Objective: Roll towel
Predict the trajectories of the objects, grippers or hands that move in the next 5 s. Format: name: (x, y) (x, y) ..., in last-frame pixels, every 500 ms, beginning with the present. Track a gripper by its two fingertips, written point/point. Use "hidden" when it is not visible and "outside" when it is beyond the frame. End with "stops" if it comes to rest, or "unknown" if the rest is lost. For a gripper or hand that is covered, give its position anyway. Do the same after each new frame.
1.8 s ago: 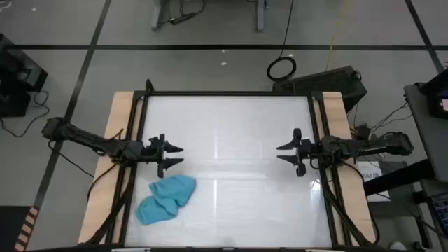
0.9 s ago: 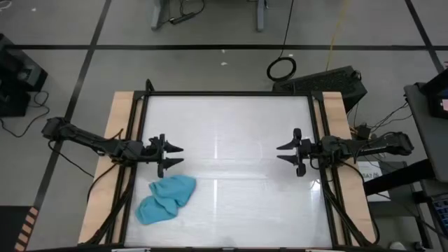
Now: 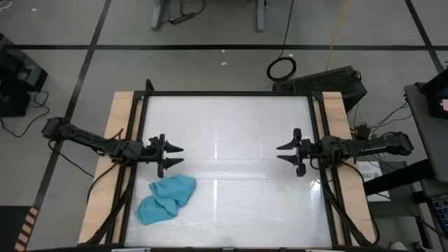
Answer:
robot's left gripper: (184, 151)/(184, 160) (184, 151)/(184, 160) (184, 151)/(184, 160) (184, 151)/(184, 160) (184, 150)/(184, 160) (184, 147)/(184, 158) (181, 141)/(181, 151) (181, 137)/(181, 148) (190, 158)/(189, 169) (186, 186)/(185, 196) (183, 190)/(182, 194)

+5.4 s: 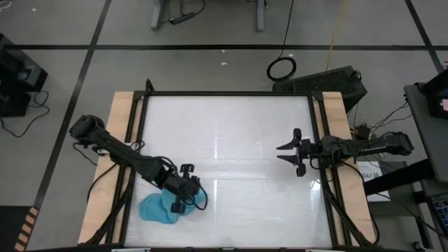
turquoise towel: (170, 205) (200, 194) (227, 173) (227, 171) (227, 167) (226, 165) (225, 165) (226, 167) (232, 174) (248, 187) (247, 188)
robot's left gripper: (196, 194)/(196, 194) (216, 180)/(216, 180) (221, 163)/(221, 163) (219, 156)/(219, 156) (224, 148)/(224, 148) (226, 146)/(227, 146) (225, 146)/(225, 146) (224, 148)/(224, 148) (215, 161)/(215, 161) (214, 184)/(214, 184) (222, 172)/(222, 172)
robot's right gripper: (277, 156)/(276, 149) (277, 156)/(276, 149) (278, 153)/(277, 147) (273, 166)/(272, 158) (265, 168)/(265, 157) (248, 174)/(249, 164) (243, 173)/(243, 168) (244, 172)/(244, 172) (258, 182)/(258, 181) (288, 185)/(288, 185) (285, 181)/(285, 181)

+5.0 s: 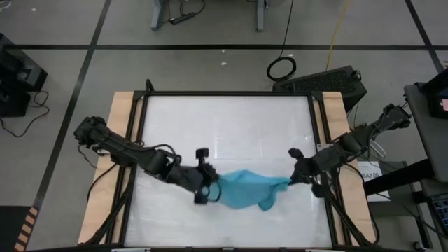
turquoise towel: (247, 189) (244, 176) stops
robot's left gripper: (223, 175)/(223, 175) (218, 153)/(218, 157) (221, 162)/(221, 171) (223, 170)/(223, 177) (225, 167)/(225, 173) (226, 165)/(226, 170) (225, 165)/(225, 170) (224, 166)/(224, 167) stops
robot's right gripper: (286, 183)/(286, 183) (277, 164)/(277, 164) (274, 161)/(274, 161) (273, 162)/(273, 162) (272, 162)/(272, 162) (272, 162)/(272, 162) (272, 162)/(272, 162) (272, 162)/(272, 162) (276, 162)/(276, 161) (277, 162)/(277, 161) (276, 161)/(276, 158)

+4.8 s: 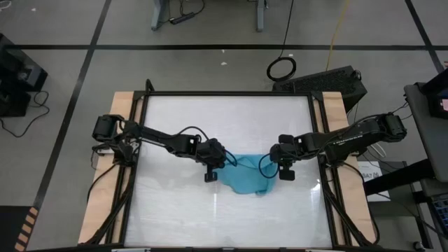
turquoise towel: (244, 173) (244, 172) (243, 172) (243, 172) (242, 172) (242, 172) (239, 172) (236, 172) (235, 173) (235, 173) (239, 172)
robot's left gripper: (223, 165)/(223, 165) (222, 165)/(222, 166) (222, 165)/(222, 165) (222, 164)/(222, 164) (222, 164)/(222, 165) (221, 164)/(221, 164) (216, 161)/(216, 161) (212, 152)/(212, 152) (207, 158)/(207, 158) (209, 162)/(209, 163) (208, 164)/(208, 164)
robot's right gripper: (277, 162)/(277, 161) (275, 161)/(276, 151) (275, 155)/(277, 145) (243, 170)/(243, 161) (231, 170)/(232, 163) (230, 171)/(230, 171) (233, 175)/(233, 172) (262, 162)/(263, 155) (260, 161)/(262, 156) (256, 149)/(260, 143) (258, 150)/(260, 146)

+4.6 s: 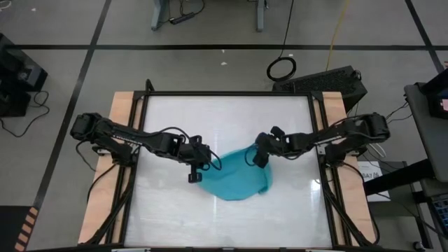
turquoise towel: (235, 174) (240, 171) (244, 169) (249, 167) (251, 174) (251, 187) (245, 181) (248, 182) (250, 188) stops
robot's left gripper: (209, 163)/(209, 163) (208, 164)/(208, 164) (202, 158)/(202, 158) (196, 148)/(196, 149) (196, 151)/(196, 152) (198, 168)/(198, 169) (206, 154)/(206, 154) (210, 167)/(210, 167) (207, 182)/(207, 182) (211, 182)/(208, 189) (220, 178)/(218, 186)
robot's right gripper: (256, 148)/(259, 142) (259, 149)/(260, 147) (264, 155)/(264, 155) (280, 159)/(280, 159) (286, 167)/(286, 166) (291, 185)/(291, 184) (279, 165)/(279, 165) (281, 176)/(281, 175) (290, 194)/(290, 193) (293, 207)/(288, 199) (287, 207)/(283, 197)

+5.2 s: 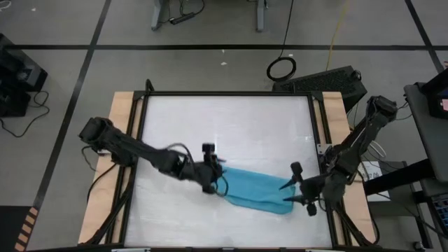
robot's left gripper: (226, 161)/(226, 170) (235, 144)/(237, 154) (238, 134)/(241, 144) (234, 127)/(239, 135) (234, 119)/(239, 128) (233, 116)/(239, 124) (238, 123)/(243, 132) (240, 125)/(244, 134) (238, 145)/(239, 155) (228, 172)/(226, 181) (227, 184)/(223, 191)
robot's right gripper: (283, 199)/(279, 189) (295, 177)/(293, 168) (297, 165)/(296, 156) (298, 167)/(296, 158) (298, 167)/(296, 158) (298, 167)/(296, 158) (298, 167)/(296, 158) (298, 167)/(296, 158) (298, 167)/(296, 158) (296, 167)/(294, 158) (281, 198)/(279, 190)

